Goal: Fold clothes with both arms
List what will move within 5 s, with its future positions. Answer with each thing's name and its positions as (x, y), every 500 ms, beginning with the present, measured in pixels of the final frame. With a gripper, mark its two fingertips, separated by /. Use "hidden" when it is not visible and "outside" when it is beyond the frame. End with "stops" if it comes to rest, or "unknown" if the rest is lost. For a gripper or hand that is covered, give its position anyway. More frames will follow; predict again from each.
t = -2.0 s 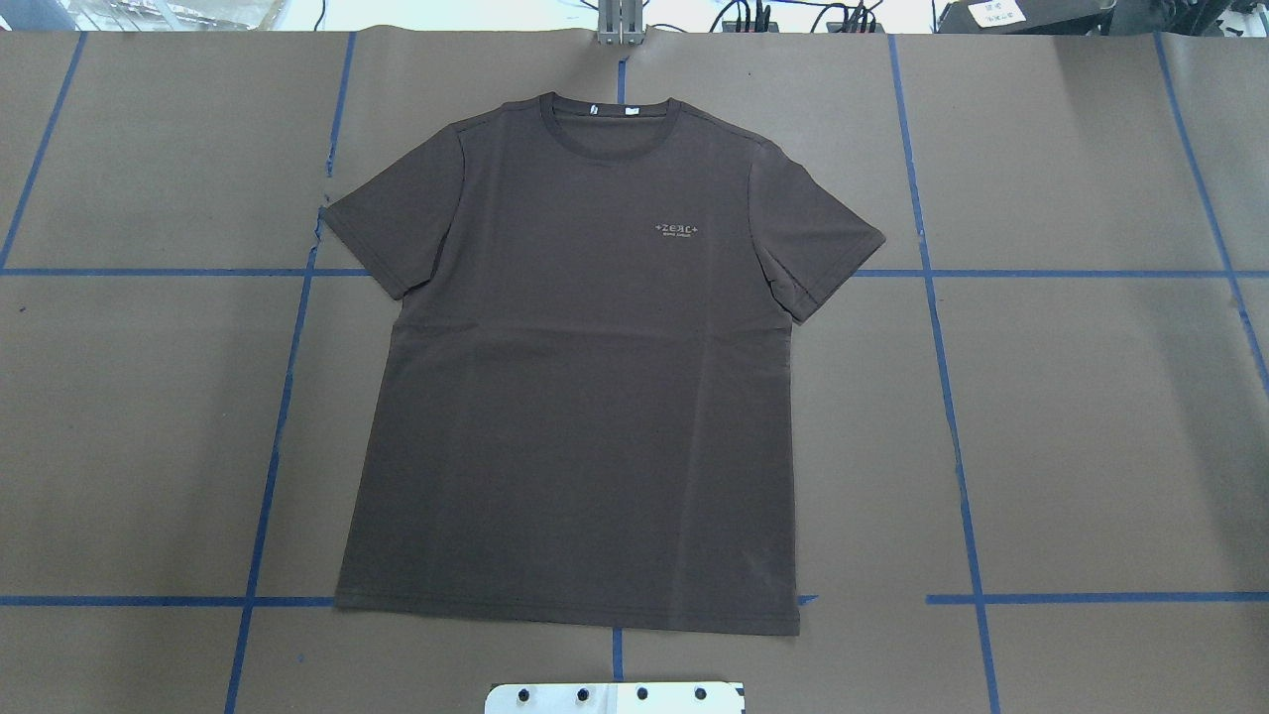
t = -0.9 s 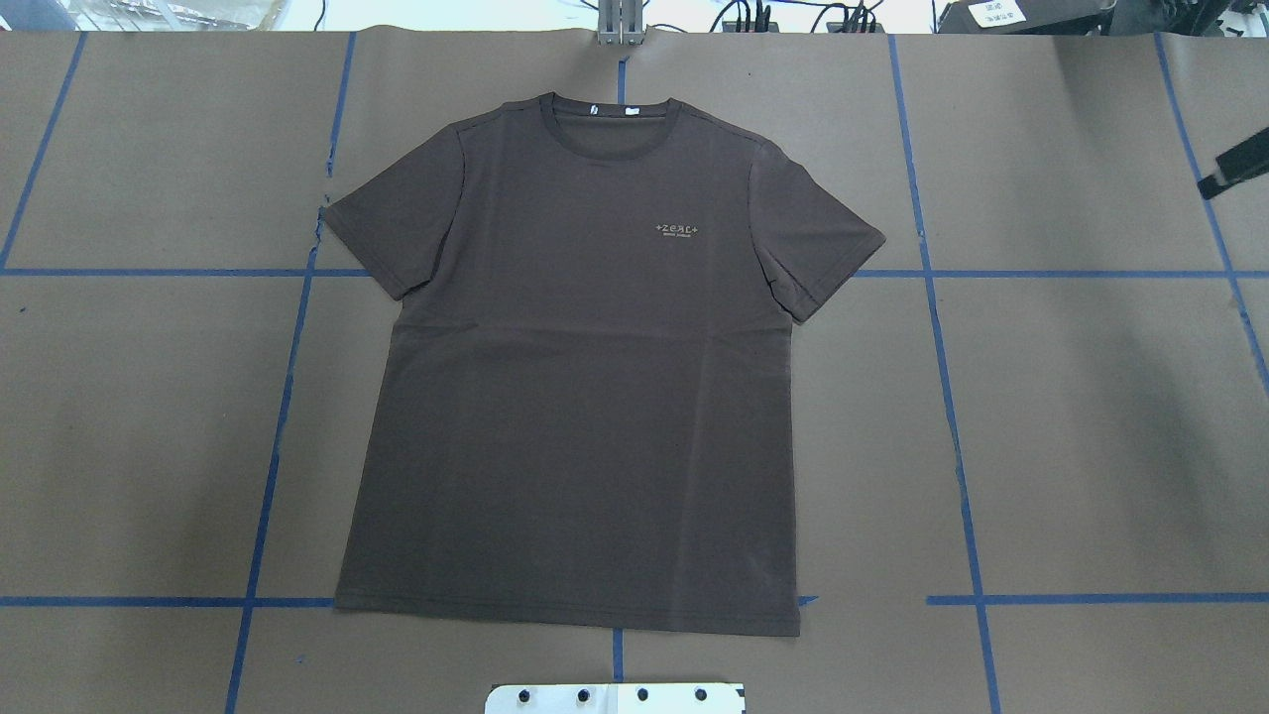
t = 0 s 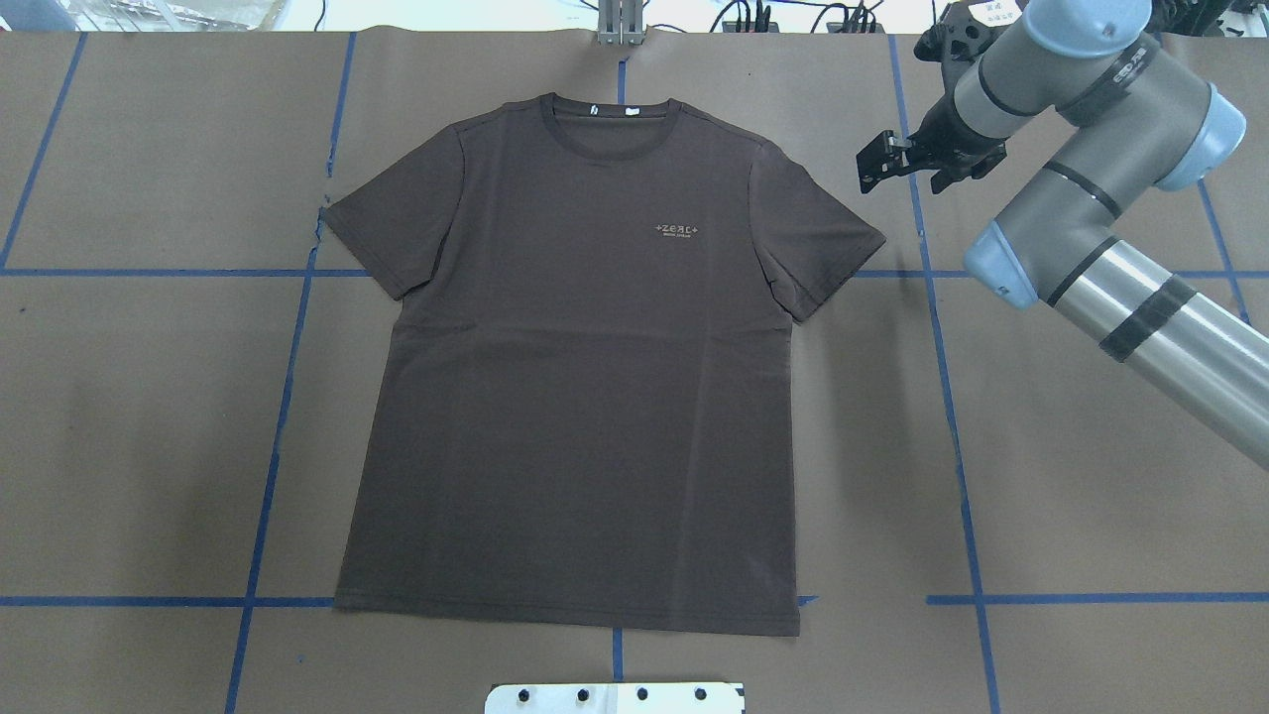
robot's right gripper: (865, 188)/(931, 187) (846, 224)/(910, 225) (848, 231)/(912, 231) (848, 237)/(908, 236) (845, 240)/(900, 240) (847, 240)/(880, 239) (840, 223)/(842, 223) (760, 194)/(761, 194) (672, 184)/(673, 184) (650, 189)/(682, 184) (674, 199)/(744, 198)

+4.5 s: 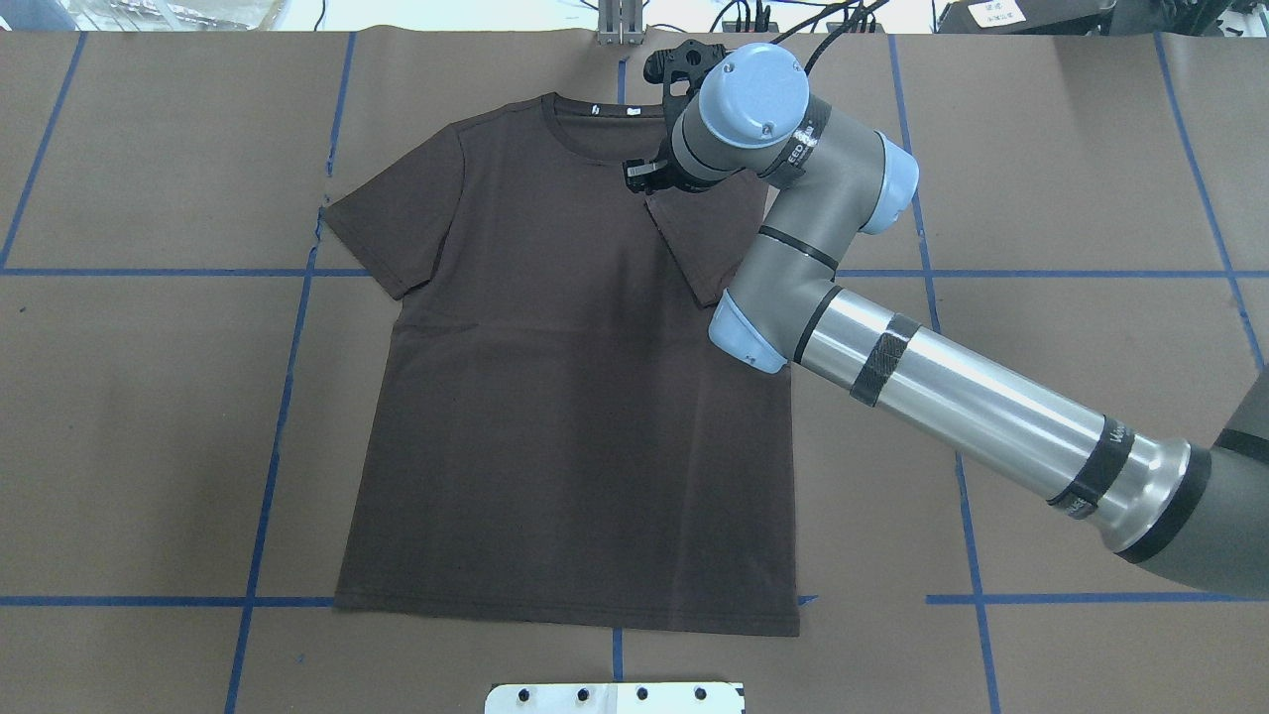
robot's left gripper: outside outside (114, 153)/(186, 147) (271, 205)/(338, 194) (308, 220)/(372, 210) (304, 220)/(368, 212) (310, 220)/(368, 212) (321, 217)/(364, 212) (350, 209)/(353, 208) (386, 180)/(388, 180) (470, 166)/(472, 165)
robot's right gripper: (652, 188)/(680, 184) (669, 199)/(739, 197) (766, 206)/(841, 211) (793, 207)/(868, 213) (791, 205)/(867, 211) (790, 205)/(865, 211) (790, 206)/(866, 211) (790, 206)/(866, 211) (793, 207)/(868, 213) (797, 209)/(872, 215) (802, 213)/(876, 218)

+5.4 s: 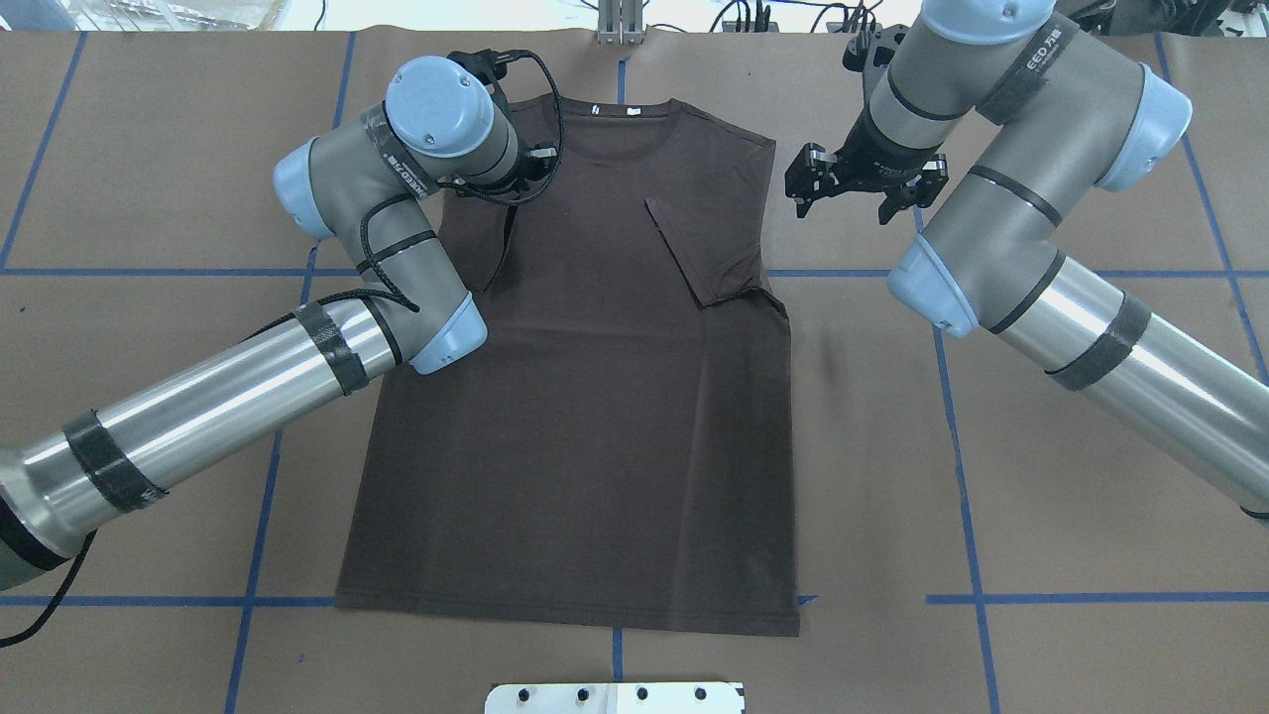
robot's left gripper: (522, 185)/(524, 185) (511, 193)/(559, 179) (454, 229)/(522, 216) (422, 241)/(495, 231) (421, 240)/(494, 230) (423, 239)/(496, 229) (425, 237)/(498, 227) (425, 237)/(498, 227) (427, 236)/(501, 225) (427, 235)/(500, 225) (386, 274)/(458, 254)
robot's right gripper: (802, 212)/(877, 218) (802, 215)/(877, 221) (784, 298)/(857, 310) (739, 454)/(813, 478) (740, 553)/(817, 580) (744, 582)/(820, 610) (755, 590)/(828, 616) (757, 609)/(821, 631) (767, 618)/(804, 631) (782, 624)/(785, 625) (774, 606)/(777, 606)

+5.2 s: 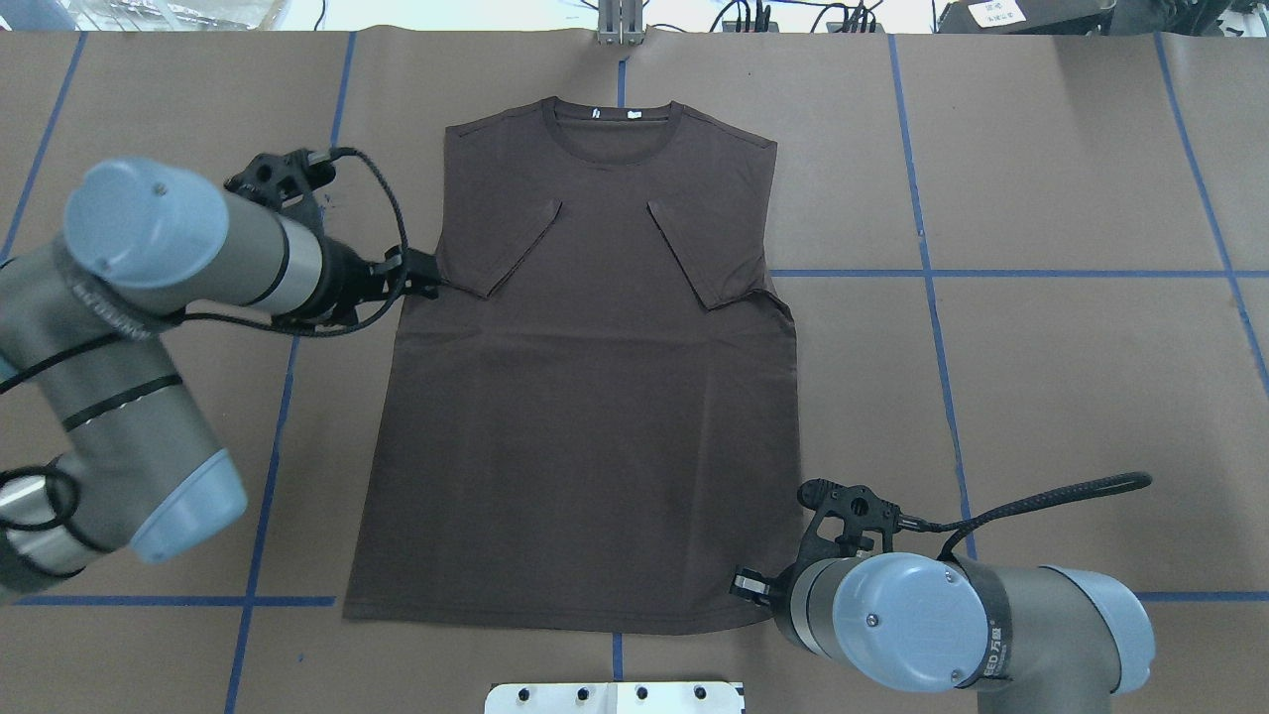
dark brown T-shirt: (589, 381) (589, 381) (589, 381) (589, 381) (589, 381) (589, 381) (589, 381) (589, 381) (593, 395) (600, 433) (602, 428)
robot's left gripper: (362, 317)/(434, 291) (314, 497)/(386, 460) (325, 614)/(397, 571) (319, 620)/(387, 579) (320, 622)/(381, 585) (339, 613)/(373, 593) (354, 607)/(367, 598) (362, 599)/(363, 598) (355, 613)/(356, 613) (363, 694)/(364, 694) (358, 675)/(359, 674)
robot's right gripper: (773, 598)/(775, 599) (766, 582)/(768, 583) (758, 576)/(760, 577) (754, 573)/(756, 574) (754, 572)/(757, 573) (755, 572)/(757, 572) (756, 570)/(759, 571) (761, 566)/(763, 567) (793, 577)/(795, 577) (839, 644)/(842, 644) (843, 597)/(845, 597)

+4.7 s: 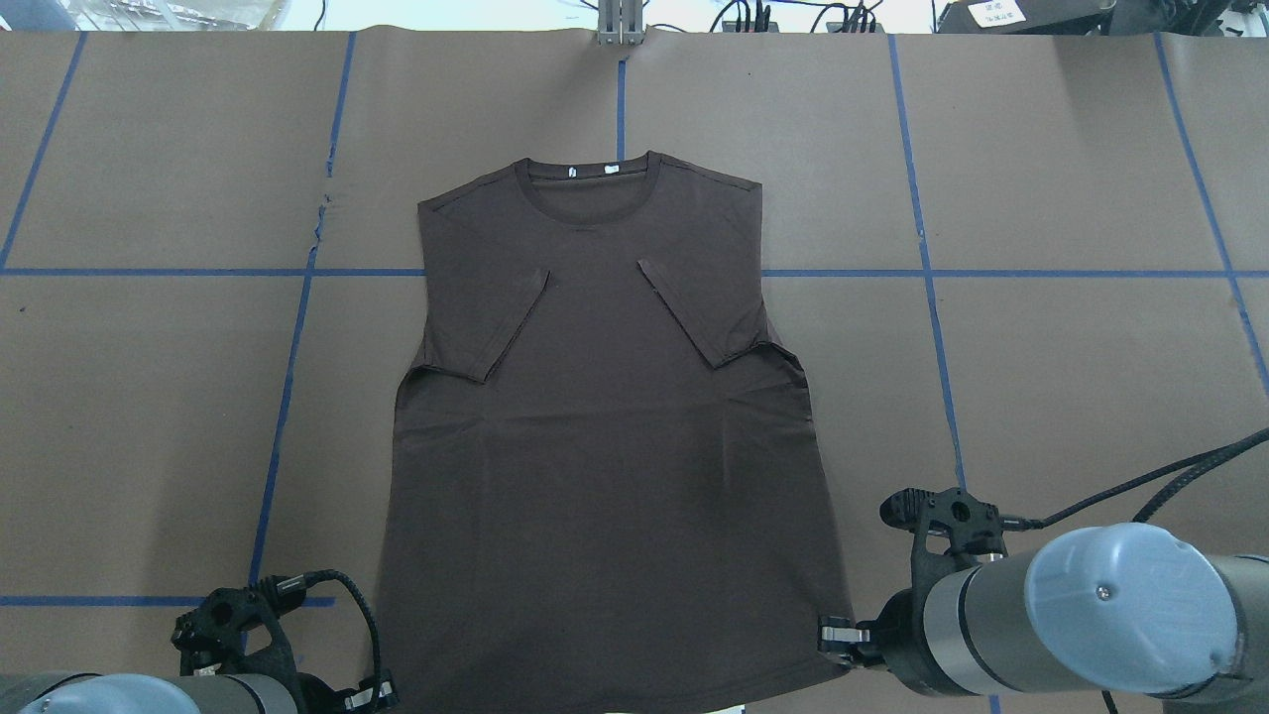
dark brown T-shirt: (603, 454) (600, 402) (597, 345) (593, 303) (597, 292) (595, 285) stops
robot's left gripper: (364, 712)/(365, 712) (344, 590)/(345, 589) (338, 397)/(339, 397) (338, 268)/(339, 267) (384, 229)/(384, 229) (393, 206)/(394, 206) (378, 181)/(379, 181) (380, 178)/(381, 178) (386, 178)/(387, 178) (373, 183)/(406, 172) (349, 180)/(416, 157)
robot's right gripper: (843, 652)/(845, 652) (838, 513)/(841, 514) (818, 338)/(820, 339) (788, 207)/(790, 208) (765, 164)/(767, 164) (766, 164)/(768, 164) (773, 160)/(775, 160) (775, 159)/(777, 159) (763, 160)/(767, 161) (751, 160)/(784, 171) (747, 206)/(811, 226)

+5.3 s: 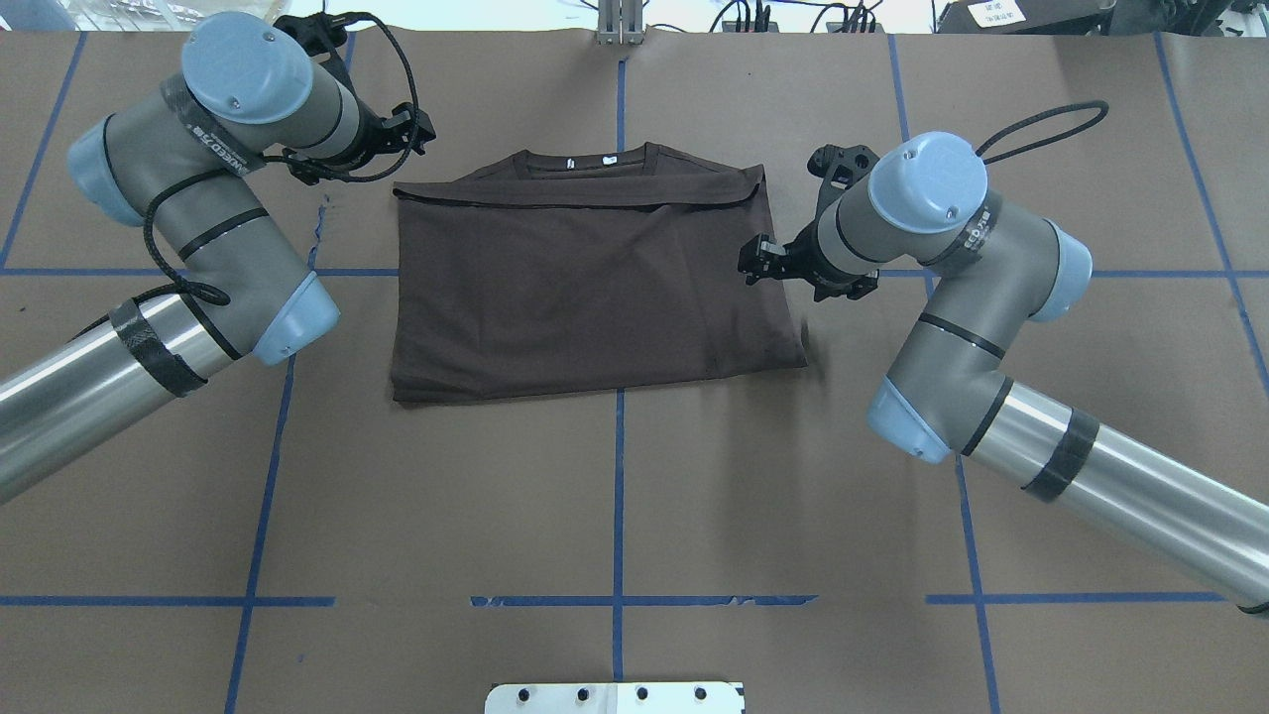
dark brown T-shirt: (593, 278) (593, 278) (593, 278) (591, 278) (650, 340) (721, 420) (736, 462) stops
robot's left gripper: (351, 174)/(419, 150) (353, 170)/(421, 145) (354, 168)/(423, 143) (355, 166)/(424, 140) (356, 165)/(425, 139) (373, 169)/(441, 138) (402, 223)/(471, 192) (463, 431)/(523, 390) (483, 485)/(533, 447) (489, 480)/(530, 449) (511, 462)/(513, 460)
robot's right gripper: (752, 276)/(814, 291) (755, 324)/(806, 335) (768, 338)/(803, 344) (780, 351)/(793, 353) (823, 419)/(824, 419) (898, 594)/(899, 593) (861, 616)/(886, 615) (829, 455)/(901, 465) (821, 408)/(895, 422) stops

